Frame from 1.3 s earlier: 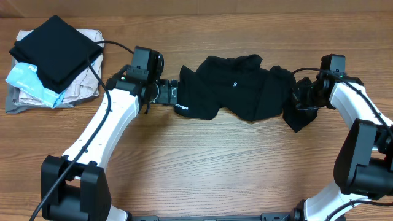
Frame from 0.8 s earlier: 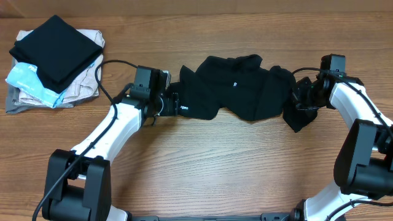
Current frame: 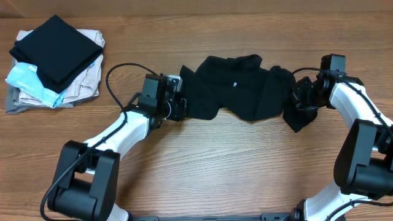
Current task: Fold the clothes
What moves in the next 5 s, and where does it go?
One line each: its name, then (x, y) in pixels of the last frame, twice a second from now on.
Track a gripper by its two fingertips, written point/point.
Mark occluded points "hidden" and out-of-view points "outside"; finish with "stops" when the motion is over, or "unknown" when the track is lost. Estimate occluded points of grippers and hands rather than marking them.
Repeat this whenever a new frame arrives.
black t-shirt: (243, 91) (244, 90) (244, 90) (244, 90) (243, 89) (239, 87) (210, 93) (198, 131) (212, 168) (219, 137) (221, 120)
robot's left gripper: (173, 103)/(187, 106) (173, 103)/(189, 106) (178, 106)/(181, 107) (179, 92)/(179, 92) (170, 74)/(171, 74) (139, 35)/(139, 35) (97, 27)/(98, 27) (54, 91)/(54, 91) (60, 124)/(60, 124) (96, 75)/(97, 74) (125, 56)/(125, 56)
robot's right gripper: (288, 99)/(288, 100) (288, 99)/(288, 99) (288, 99)/(288, 99) (289, 102)/(289, 102) (312, 90)/(312, 91) (361, 76)/(361, 76) outside outside (376, 125)/(376, 125) (377, 117)/(377, 117) (358, 95)/(358, 95)

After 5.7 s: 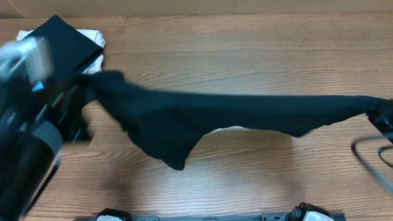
black t-shirt: (206, 117) (201, 165) (209, 165) (227, 120) (228, 113) (230, 108) (231, 103) stops
robot's left gripper: (73, 82)/(73, 82) (21, 155)/(22, 155) (66, 106)/(66, 106) (132, 42)/(132, 42) (167, 34)/(167, 33) (179, 26)/(179, 26) (179, 22)/(187, 20) (160, 11)/(175, 9) (123, 50)/(137, 45) (142, 80)/(153, 77) (144, 92)/(144, 92)
robot's right gripper: (382, 106)/(382, 106) outside (382, 131)/(382, 132) (361, 90)/(361, 90) (332, 77)/(332, 77) (327, 63)/(327, 63) (316, 53)/(324, 61) (313, 42)/(332, 57) (304, 60)/(322, 76) (290, 64)/(309, 79) (282, 69)/(303, 82)

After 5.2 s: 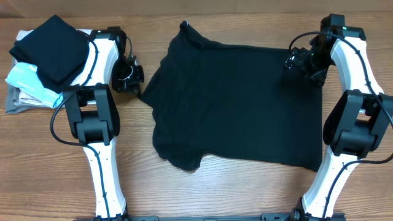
robot's left gripper: (139, 95)/(139, 95) (131, 76)/(149, 74) (145, 69)/(160, 73) (154, 70)/(168, 75) (147, 75)/(156, 76) (132, 81)/(134, 81) (149, 72)/(149, 72) (181, 81)/(182, 81) (162, 103)/(162, 103) (189, 66)/(189, 66) (205, 46)/(205, 46)
robot's right gripper: (282, 70)/(303, 83) (283, 71)/(305, 84) (283, 71)/(305, 84) (283, 71)/(305, 84) (283, 71)/(305, 84) (283, 71)/(305, 84) (284, 78)/(301, 87) (289, 87)/(302, 95) (330, 93)/(340, 101) (331, 88)/(353, 110) (337, 74)/(358, 95)

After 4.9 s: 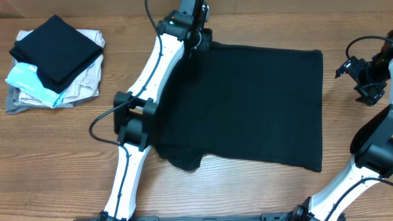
robot's left gripper: (204, 42)/(204, 42) (204, 50)/(204, 50) (209, 36)/(209, 36) (205, 29)/(205, 29) (196, 37)/(196, 37) (191, 47)/(191, 47) (191, 39)/(191, 39) (194, 23)/(194, 23) (183, 2)/(183, 2) (161, 42)/(161, 42) (146, 101)/(146, 101)

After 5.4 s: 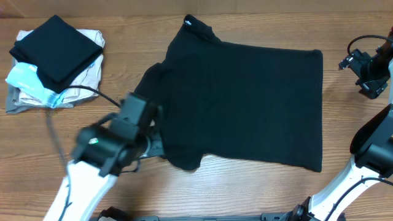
robot's left gripper: (146, 144)/(161, 140) (155, 154)/(165, 149) (162, 158)/(163, 158) (149, 151)/(153, 149) (142, 159)/(151, 157) (155, 158)/(169, 156) (162, 162)/(176, 159) (171, 163)/(178, 161) (181, 157)/(181, 157) (178, 170)/(179, 170) (181, 169)/(181, 169)

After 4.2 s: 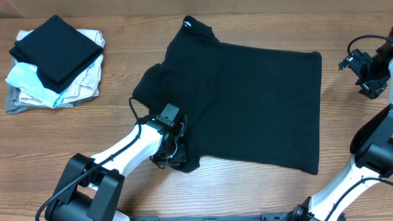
robot's left gripper: (180, 162)/(180, 162) (179, 172)/(179, 172) (184, 172)/(188, 173) (182, 156)/(194, 164) (186, 160)/(197, 170) (184, 163)/(194, 173) (183, 162)/(190, 168) (185, 158)/(196, 170) (188, 166)/(191, 169) (186, 167)/(186, 168) (189, 139)/(190, 141)

